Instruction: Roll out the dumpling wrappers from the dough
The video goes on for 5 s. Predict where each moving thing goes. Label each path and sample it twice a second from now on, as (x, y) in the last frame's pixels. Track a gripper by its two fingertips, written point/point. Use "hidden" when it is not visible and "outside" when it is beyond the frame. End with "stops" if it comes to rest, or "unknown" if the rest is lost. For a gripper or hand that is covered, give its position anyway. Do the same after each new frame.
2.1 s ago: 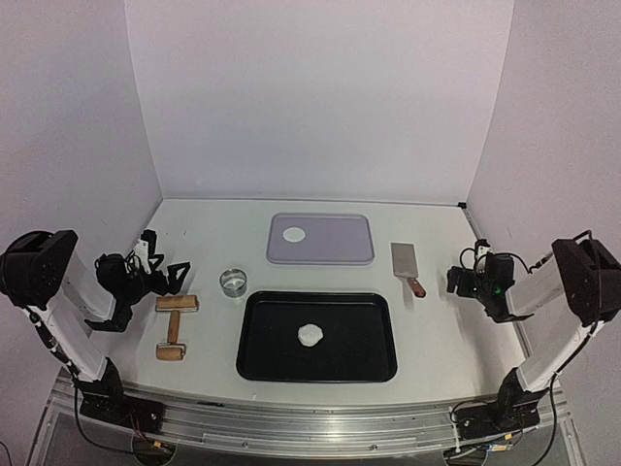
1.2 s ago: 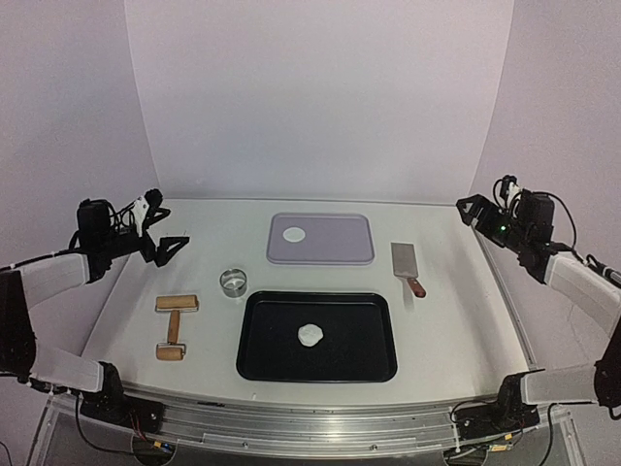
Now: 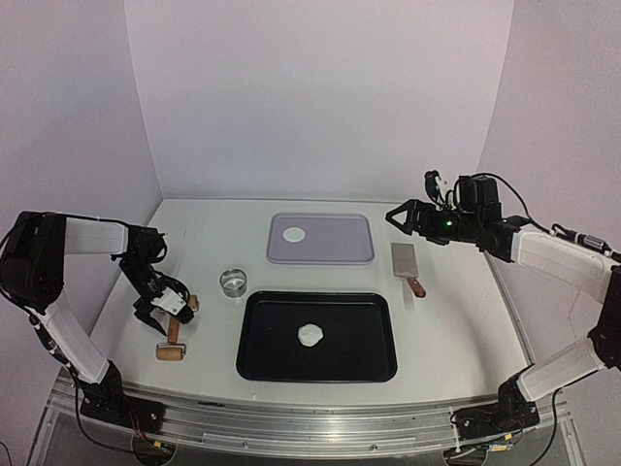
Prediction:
wooden double-ended roller: (175, 325) (185, 306) (197, 285) (219, 239) (232, 233) (239, 239) (249, 252) (318, 273) (343, 311) (335, 324) (319, 330)
robot's left gripper: (183, 311)/(164, 333) (179, 324)/(174, 330) (192, 310)/(188, 316) (215, 236)/(215, 244) (228, 228)/(229, 236) (230, 228)/(231, 236) (231, 217)/(235, 251) (250, 225)/(251, 251) (295, 287)/(294, 308) (297, 296)/(296, 306) (299, 301)/(298, 302)
robot's right gripper: (387, 217)/(411, 225) (389, 217)/(413, 225) (386, 201)/(411, 215) (246, 208)/(278, 224) (231, 221)/(250, 230) (234, 227)/(244, 232) (242, 238)/(250, 240) (329, 259)/(335, 250) (356, 315)/(356, 302) (351, 325)/(351, 313) (319, 330)/(319, 318)

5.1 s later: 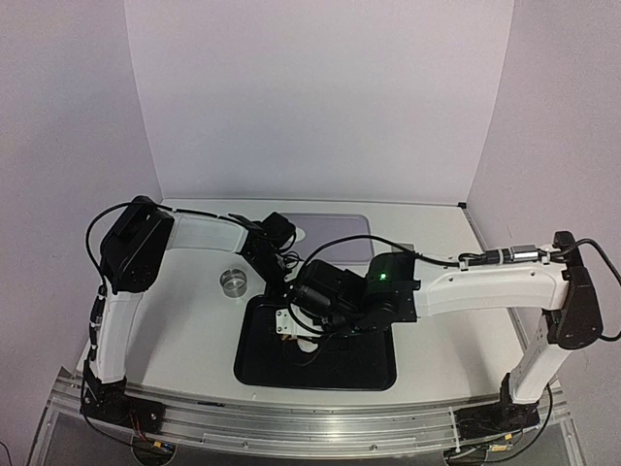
wooden double-ended roller: (315, 332) (317, 339) (318, 345) (315, 348) (312, 346) (317, 337) (315, 331) (312, 333) (314, 337) (313, 337) (316, 341)
robot's right gripper: (319, 331)/(318, 319) (324, 340)/(323, 329) (321, 346)/(319, 335) (322, 348)/(320, 337) (330, 365)/(327, 355) (338, 364)/(335, 353) (317, 326)/(315, 315) (326, 343)/(323, 332) stops

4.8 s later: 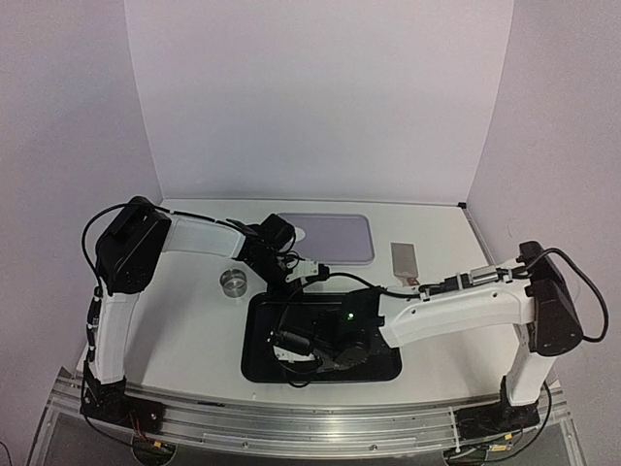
wooden double-ended roller: (311, 336) (319, 345) (320, 347) (321, 349) (321, 346) (323, 352) (328, 365) (334, 379) (340, 361) (333, 335) (331, 349)
white dough lump: hidden (317, 335) (318, 335) (320, 336) (321, 337) (323, 338) (325, 342) (327, 344) (326, 343) hidden hidden
robot's right gripper: (323, 341)/(321, 331) (328, 347)/(325, 337) (331, 354)/(328, 343) (334, 361)/(332, 351) (334, 361)/(332, 350) (335, 366)/(334, 356) (338, 374)/(337, 363) (348, 389)/(347, 378) (350, 365)/(350, 353) (338, 342)/(336, 330) (343, 360)/(341, 349)

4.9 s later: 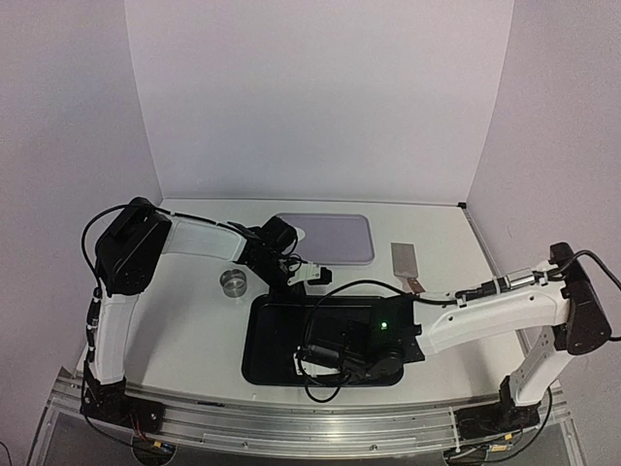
wooden double-ended roller: (332, 349) (330, 351) (328, 354) (327, 361) (325, 365) (325, 365) (323, 357) (324, 353) (326, 371) (330, 385) (334, 386)
white dough lump: hidden hidden (323, 342) (323, 344) (323, 346) (323, 346) (321, 344) (321, 344) (323, 350) (325, 360) (322, 355)
robot's right gripper: (342, 358)/(339, 347) (337, 358)/(335, 347) (332, 356)/(331, 345) (333, 363)/(331, 352) (334, 374)/(333, 363) (332, 373)/(332, 362) (329, 366)/(329, 355) (330, 366)/(331, 355) (333, 381)/(333, 370) (336, 389)/(336, 378) (348, 395)/(347, 384)

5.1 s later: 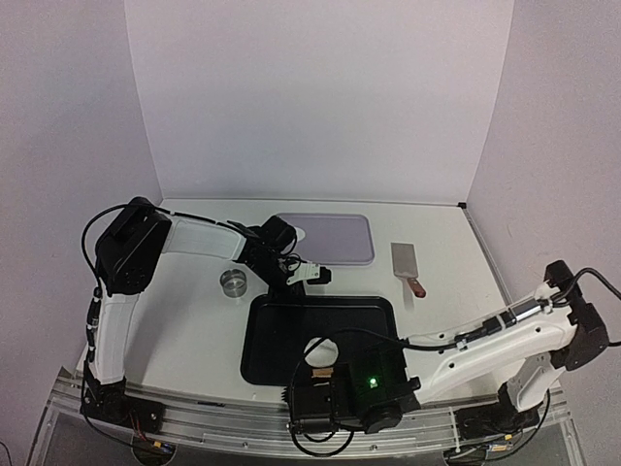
wooden double-ended roller: (336, 385) (335, 348) (332, 347) (329, 347) (314, 333) (322, 350) (314, 338) (320, 356) (322, 364) (324, 360) (321, 337)
white dough lump: (321, 352) hidden hidden hidden hidden hidden hidden hidden (318, 340) (319, 341) hidden
robot's right gripper: (348, 392)/(347, 380) (344, 349)/(340, 338) (337, 361)/(331, 351) (332, 359)/(328, 348) (321, 347)/(318, 336) (329, 360)/(326, 349) (322, 348)/(320, 337) (322, 343)/(320, 332) (331, 371)/(329, 360) (348, 380)/(346, 369) (337, 328)/(336, 316)

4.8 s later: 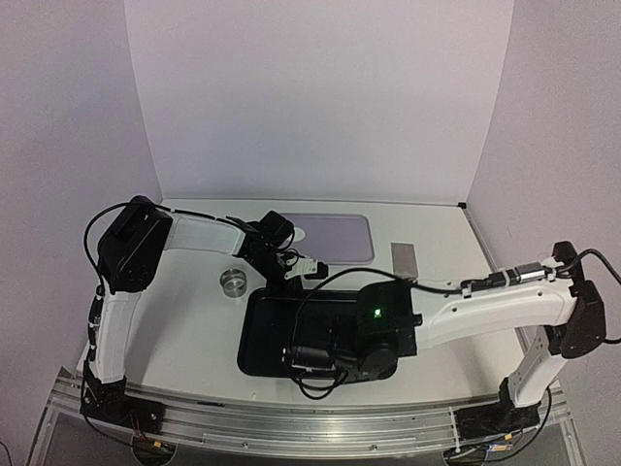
wooden double-ended roller: (325, 345) (315, 325) (320, 340) (326, 345) (330, 346) (329, 357) (322, 350) (318, 345) (321, 349) (326, 357) (328, 348)
robot's right gripper: (346, 353)/(345, 341) (324, 334)/(321, 323) (334, 349)/(332, 339) (342, 344)/(340, 333) (346, 357)/(344, 346) (344, 374)/(343, 363) (334, 356)/(333, 344) (329, 357)/(328, 346) (338, 366)/(336, 355) (336, 360)/(334, 349) (335, 350)/(334, 339)

